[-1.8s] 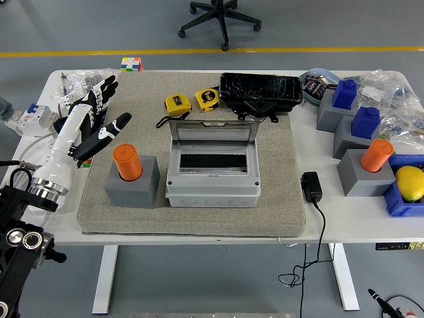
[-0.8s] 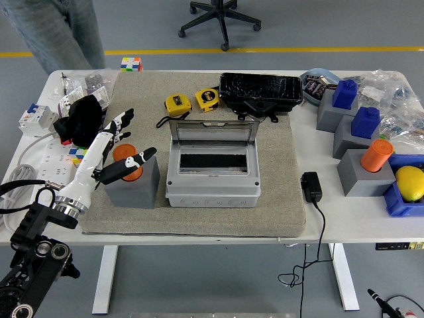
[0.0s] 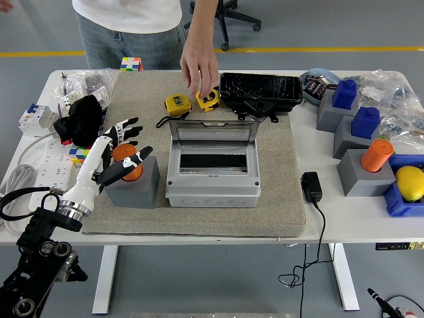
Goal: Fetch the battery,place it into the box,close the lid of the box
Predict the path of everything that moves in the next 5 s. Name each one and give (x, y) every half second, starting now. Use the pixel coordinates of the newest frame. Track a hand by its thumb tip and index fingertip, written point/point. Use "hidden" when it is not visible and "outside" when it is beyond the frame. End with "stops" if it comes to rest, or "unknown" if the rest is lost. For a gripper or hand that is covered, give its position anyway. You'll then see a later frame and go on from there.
orange cylindrical battery: (128, 162) (129, 163) (128, 163) (128, 163) (127, 166) (125, 170) (126, 171) stops
gray block with round hole: (132, 182) (133, 182) (133, 182) (133, 182) (132, 185) (131, 190) stops
left robot hand: (150, 148)/(136, 119) (152, 150)/(140, 124) (153, 156)/(138, 128) (154, 160)/(138, 131) (155, 162)/(139, 135) (156, 159)/(140, 135) (158, 161)/(143, 136) (159, 162)/(144, 139) (160, 161)/(145, 140) (163, 164)/(148, 148) (164, 166)/(147, 157)
human hand on the right: (187, 85)/(193, 95) (206, 120)/(205, 136) stops
human hand on the left: (11, 5)/(5, 11) outside outside (139, 14)/(140, 20) (139, 19)/(140, 26) (139, 20)/(140, 27) (139, 21)/(140, 28) (139, 21)/(140, 28) (139, 21)/(140, 28) (124, 20)/(131, 27) outside

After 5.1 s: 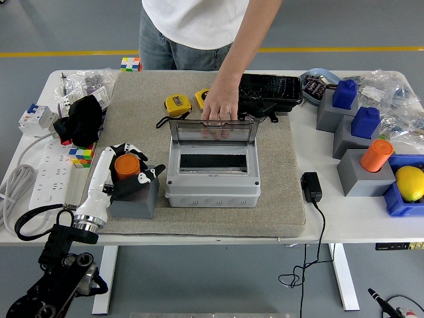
orange cylindrical battery: (129, 172) (128, 172) (127, 168) (127, 160) (130, 139) (164, 146) (217, 177) (232, 175) (225, 156) (222, 152) (220, 149)
left robot hand: (164, 167)/(146, 159) (163, 172)/(144, 164) (162, 165)/(143, 159) (162, 154)/(144, 149) (167, 140)/(150, 133) (198, 156)/(189, 137) (243, 193)/(244, 167) (256, 191)/(258, 167) (251, 171)/(250, 145) (249, 167)/(247, 143) (245, 165)/(244, 140)
human hand on the left: outside outside outside outside (109, 25)/(102, 24) (128, 19)/(123, 21) (138, 18)/(137, 22) stops

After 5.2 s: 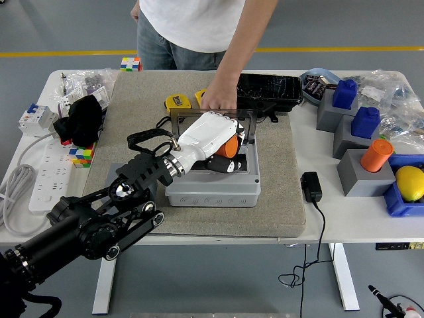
orange cylindrical battery: (219, 148) (217, 155) (215, 158) (214, 158) (216, 157) (219, 157) stops
left robot hand: (243, 164)/(242, 138) (250, 170)/(240, 145) (257, 172)/(239, 147) (259, 171)/(239, 146) (260, 169)/(241, 143) (263, 169)/(245, 141) (264, 170)/(246, 141) (262, 171)/(244, 141) (259, 172)/(242, 142) (258, 174)/(242, 144) (260, 173)/(250, 131)
human hand on the left: (138, 19)/(137, 23) (115, 2)/(111, 1) outside outside outside outside outside outside outside outside outside

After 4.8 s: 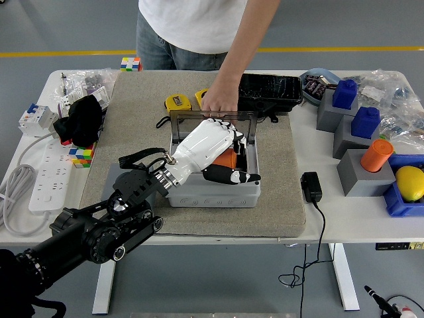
orange cylindrical battery: (218, 160) hidden (224, 167) stops
transparent hinged box lid: (213, 127) (213, 126) (214, 130) (214, 132) (214, 132) (214, 132) (215, 136) (215, 147) (216, 159) stops
left robot hand: (259, 177)/(244, 146) (262, 167)/(257, 108) (274, 149)/(272, 82) (259, 128)/(250, 78) (229, 124)/(213, 98) (209, 133)/(195, 112) (207, 152)/(195, 128) (210, 174)/(201, 146) (208, 180)/(200, 152) (158, 100)/(158, 83) (52, 50)/(77, 38)
human hand on the right: (205, 120)/(205, 136) (205, 120)/(205, 136) (205, 120)/(205, 136) (205, 120)/(205, 136) (205, 120)/(205, 136) (204, 119)/(205, 136) (202, 117)/(205, 136) (201, 114)/(205, 139) (200, 113)/(205, 139) (125, 67)/(148, 72) outside

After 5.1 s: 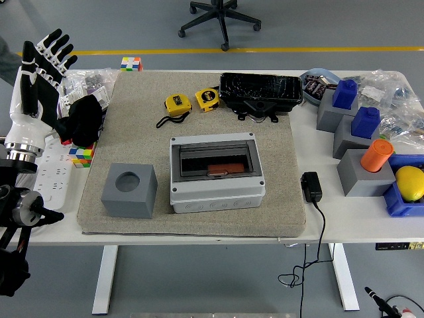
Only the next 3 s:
left robot hand: (28, 43)/(60, 31) (10, 54)/(50, 44) (50, 64)/(77, 64) (76, 79)/(96, 81) (75, 83)/(95, 83) (77, 85)/(96, 84) (83, 88)/(101, 87)

